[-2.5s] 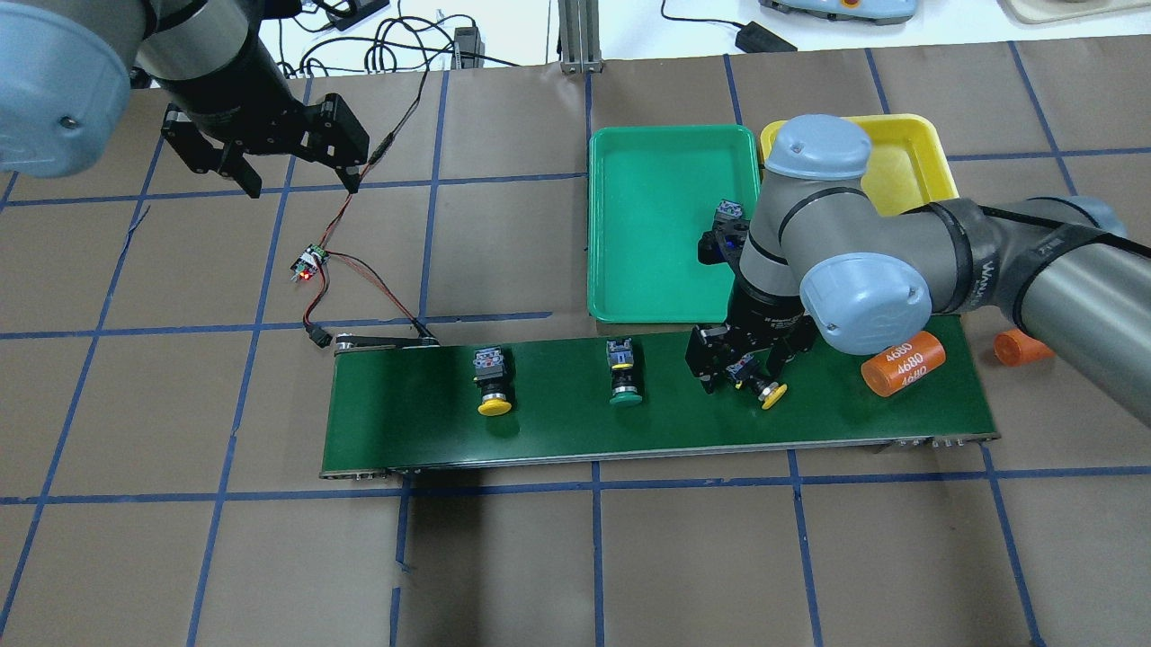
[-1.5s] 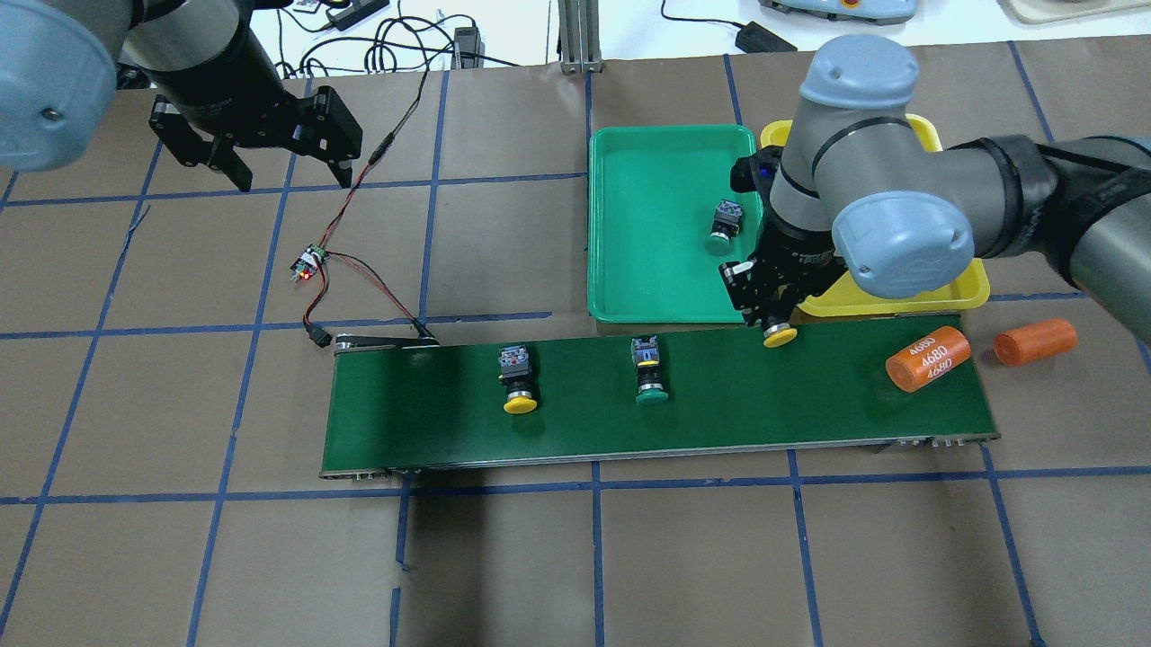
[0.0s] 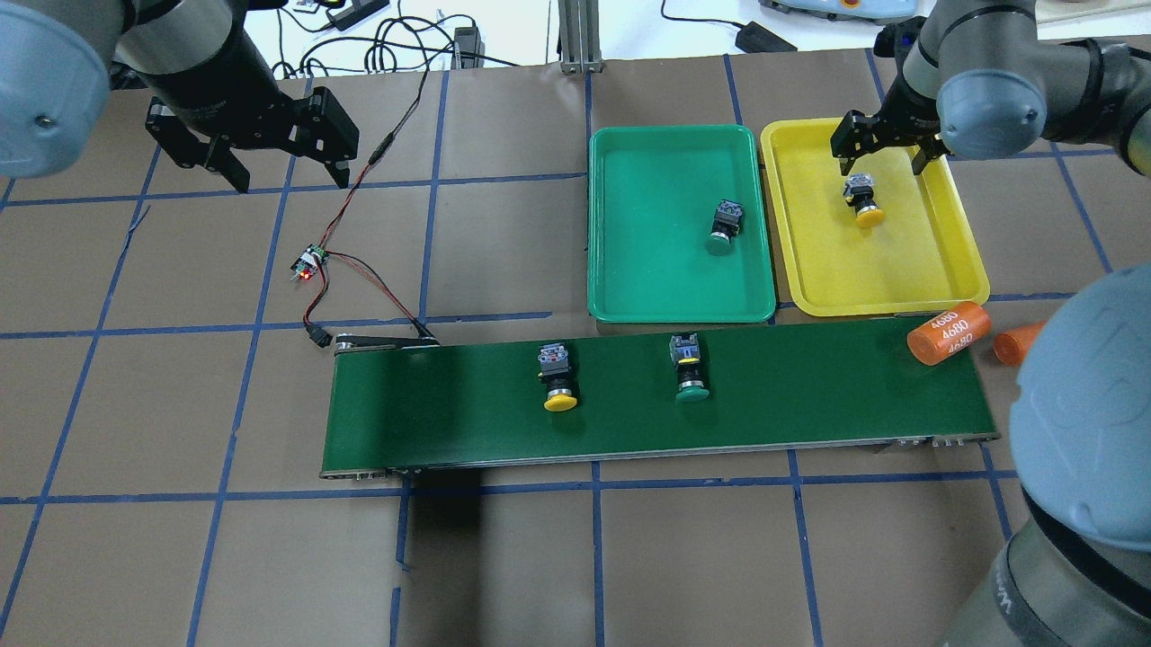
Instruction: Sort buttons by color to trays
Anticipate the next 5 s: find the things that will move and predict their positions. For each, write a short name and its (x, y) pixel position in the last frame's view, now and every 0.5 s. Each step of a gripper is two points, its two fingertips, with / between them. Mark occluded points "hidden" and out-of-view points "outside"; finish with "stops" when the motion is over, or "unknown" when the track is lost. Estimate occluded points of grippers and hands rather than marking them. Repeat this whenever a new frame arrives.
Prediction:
green push button: (687, 367) (700, 366) (713, 365) (725, 364) (737, 362) (741, 333) (723, 271) (686, 233) (677, 226) stops
yellow push button: (558, 377) (570, 376) (581, 376) (594, 375) (607, 374) (620, 373) (634, 372) (645, 372) (659, 371) (673, 370) (686, 369)
orange cylinder with white print: (948, 332) (964, 334) (984, 336) (1001, 339) stops
robot's right gripper: (849, 168)/(911, 168) (848, 186)/(924, 185) (772, 269)/(846, 275) (704, 313)/(775, 321) (711, 344)/(768, 350) (729, 329)/(754, 332) (713, 223)/(737, 226) (687, 191)/(725, 196) (690, 186)/(759, 195) (734, 225)/(812, 235) (732, 252)/(811, 263)

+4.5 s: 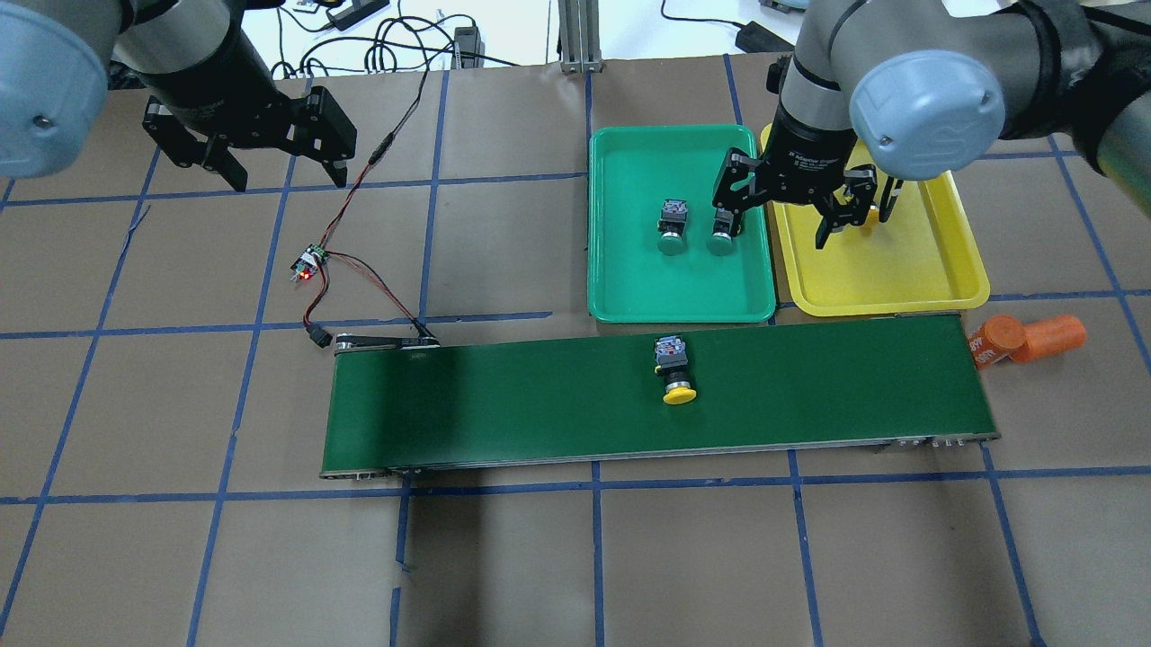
yellow push button: (674, 370) (687, 369) (701, 367) (714, 364) (730, 351) (747, 336) (796, 243) (818, 198) (809, 210) (809, 210) hidden
robot's right gripper: (736, 228)/(814, 239) (728, 256)/(807, 267) (691, 322)/(766, 331) (679, 355)/(752, 365) (700, 362)/(758, 368) (726, 335)/(758, 337) (783, 209)/(814, 211) (808, 180)/(844, 181) (814, 174)/(892, 175) (825, 206)/(922, 209) (794, 257)/(892, 255)

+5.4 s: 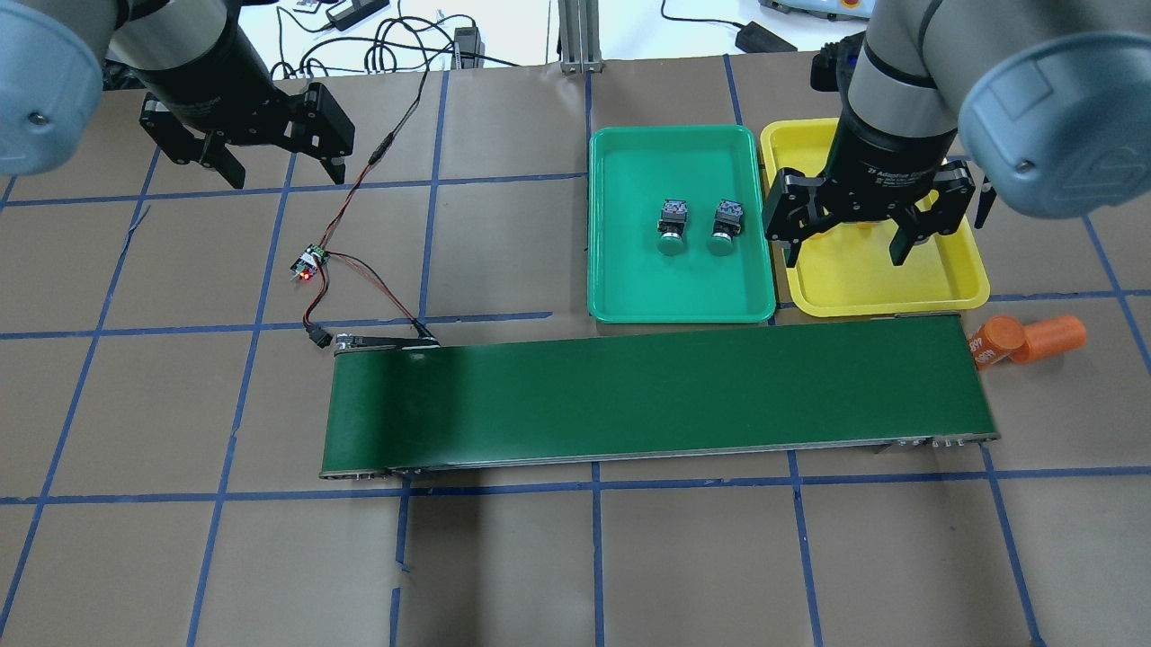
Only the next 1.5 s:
robot's right gripper: (799, 262)/(897, 261) (824, 273)/(926, 274) stops

